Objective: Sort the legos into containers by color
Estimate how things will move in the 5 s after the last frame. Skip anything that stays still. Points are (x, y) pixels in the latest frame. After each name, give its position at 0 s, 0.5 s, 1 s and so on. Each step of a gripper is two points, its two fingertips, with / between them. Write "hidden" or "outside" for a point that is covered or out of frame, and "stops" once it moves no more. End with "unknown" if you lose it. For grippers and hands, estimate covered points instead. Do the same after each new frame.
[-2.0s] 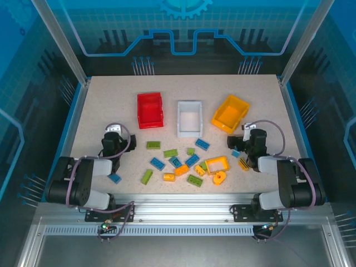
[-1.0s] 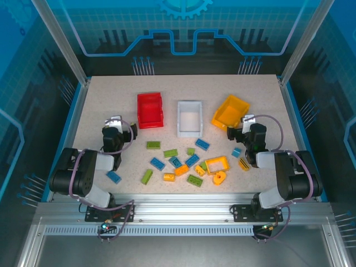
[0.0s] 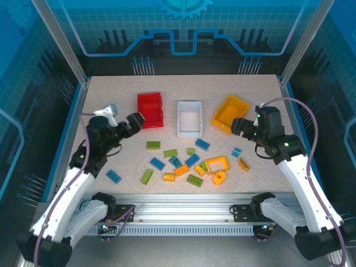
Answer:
yellow plastic bin: (230, 113) (230, 113) (230, 113) (230, 113) (230, 113) (230, 114) (227, 122) stops
small blue brick: (236, 152) (236, 152) (236, 152) hidden hidden (225, 120) (227, 131) stops
robot's left gripper: (126, 123)/(141, 116) (165, 152)/(182, 154) (169, 152)/(186, 154) (168, 150)/(185, 153) (167, 145)/(185, 148) (166, 145)/(184, 148) (165, 145)/(183, 147) (157, 148)/(176, 149) (133, 154)/(152, 147) (144, 159)/(155, 145) (148, 156)/(154, 142)
robot's right gripper: (237, 124)/(256, 129) (231, 149)/(245, 154) (230, 150)/(240, 155) (230, 141)/(236, 142) (224, 111)/(229, 112) (223, 119)/(228, 120) (225, 131)/(230, 131) (222, 127)/(232, 127) (209, 128)/(223, 127) (195, 155)/(208, 150) (195, 159)/(208, 154)

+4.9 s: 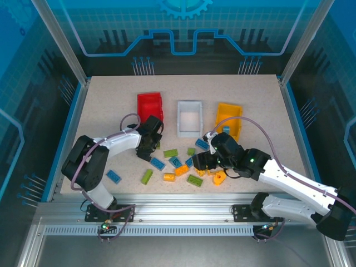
white plastic bin: (190, 118) (190, 118) (190, 118) (190, 118) (190, 118) (190, 118) (190, 118) (189, 118) (189, 111) (189, 106) (190, 111)
long green brick: (154, 145) (152, 147) (152, 116) (150, 116) hidden hidden (147, 117) stops
yellow window frame piece: (217, 165) (217, 165) (217, 165) (217, 165) (217, 165) (217, 165) (213, 145) (195, 128) (185, 120) (184, 104) (185, 104)
robot's left gripper: (148, 156)/(156, 141) (150, 149)/(151, 145) (148, 115)/(152, 112) (144, 114)/(152, 110) (141, 116)/(154, 110) (159, 136)/(174, 133) (157, 142)/(172, 140) (152, 139)/(166, 137) stops
robot's right gripper: (195, 159)/(208, 154) (195, 159)/(208, 154) (194, 154)/(208, 150) (197, 151)/(210, 148) (223, 156)/(234, 157) (224, 164)/(230, 164) (228, 156)/(229, 156) (198, 113)/(199, 113) (191, 109)/(191, 109) (196, 84)/(196, 84) (199, 102)/(199, 102)

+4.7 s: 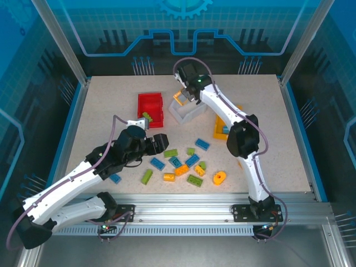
white plastic bin: (189, 106) (191, 115) (192, 123) (192, 126) (192, 126) (192, 126) (193, 125) stops
yellow window frame piece: (183, 96) (186, 109) (190, 123) (193, 126) stops
robot's left gripper: (152, 141)/(166, 139) (152, 141)/(166, 139) (153, 140)/(167, 138) (153, 141)/(167, 139) (155, 145)/(170, 143) (163, 150)/(177, 149) (164, 149)/(178, 148) (164, 149)/(178, 148) (164, 149)/(178, 148) (168, 149)/(182, 148) (167, 144)/(182, 143)
robot's right gripper: (194, 89)/(194, 89) (201, 111)/(202, 110) (200, 119)/(201, 119) (194, 116)/(196, 111) (206, 118)/(214, 113) (206, 147)/(217, 139) (204, 149)/(213, 140) (202, 147)/(209, 140) (206, 149)/(210, 145) (224, 136)/(230, 135) (224, 116)/(232, 117)

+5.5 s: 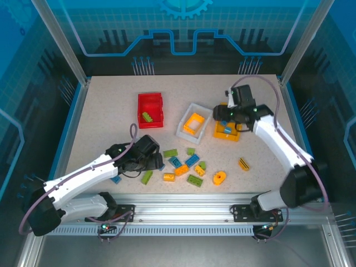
long green brick: (147, 177) (147, 177) (146, 169) (147, 152) (150, 132) (152, 113) (152, 110) stops
yellow brick with black stripes: (244, 164) hidden hidden hidden hidden hidden (244, 164) (243, 165) (242, 166) (233, 161) (192, 118)
robot's left gripper: (141, 163)/(158, 162) (137, 176)/(151, 175) (142, 174)/(147, 173) (146, 127)/(150, 126) (142, 112)/(149, 110) (142, 112)/(152, 109) (172, 138)/(185, 138) (176, 153)/(189, 152) (184, 155)/(196, 155) (179, 157)/(190, 156) (163, 147)/(177, 146)
robot's right gripper: (216, 113)/(228, 114) (188, 166)/(198, 160) (186, 164)/(197, 158) (184, 149)/(196, 144) (187, 144)/(199, 139) (206, 149)/(219, 148) (236, 154)/(250, 161) (235, 160)/(250, 164) (234, 163)/(245, 167) (231, 160)/(234, 160) (193, 117)/(196, 118)

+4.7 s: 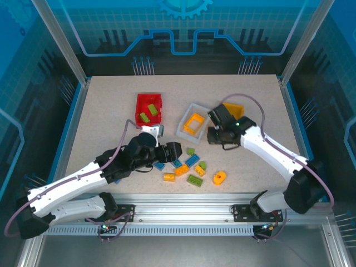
long green brick: hidden hidden (171, 153) (171, 153) (171, 153) (171, 153) (172, 152) (173, 152) (173, 152) (170, 144) (163, 134)
robot's left gripper: (168, 148)/(181, 147) (161, 148)/(176, 147) (151, 153)/(167, 152) (148, 156)/(162, 152) (164, 152)/(177, 146) (169, 158)/(176, 146) (167, 159)/(172, 148) (165, 154)/(169, 145) (168, 156)/(171, 147) (167, 151)/(169, 147) (144, 117)/(147, 112)
robot's right gripper: (212, 138)/(215, 138) (193, 118)/(196, 119) (190, 116)/(197, 118) (181, 132)/(192, 128) (194, 151)/(205, 146) (196, 153)/(207, 149) (196, 153)/(208, 148) (197, 153)/(208, 149) (198, 155)/(210, 151) (199, 155)/(211, 151) (186, 149)/(198, 144)

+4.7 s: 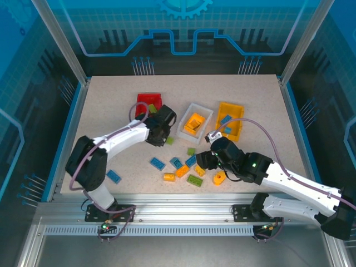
long green brick: (167, 139) (161, 131) (155, 122) (152, 117) stops
long blue brick: (114, 177) (114, 177) (114, 177) (114, 177) hidden hidden hidden hidden (230, 119) (231, 122) (231, 126)
robot's left gripper: (161, 140)/(164, 136) (138, 104)/(141, 100) (138, 110)/(148, 104) (117, 107)/(129, 97) (79, 144)/(91, 132) (79, 145)/(91, 133) (91, 143)/(103, 131) (159, 135)/(172, 130) (192, 144)/(206, 142) (198, 144)/(211, 143) (209, 161)/(222, 168)
robot's right gripper: (199, 155)/(210, 151) (176, 142)/(187, 136) (170, 146)/(181, 140) (138, 172)/(148, 161) (111, 185)/(122, 171) (110, 180)/(118, 170) (126, 172)/(131, 168) (199, 121)/(206, 120) (230, 117)/(236, 118) (228, 116)/(239, 116) (233, 108)/(248, 111)

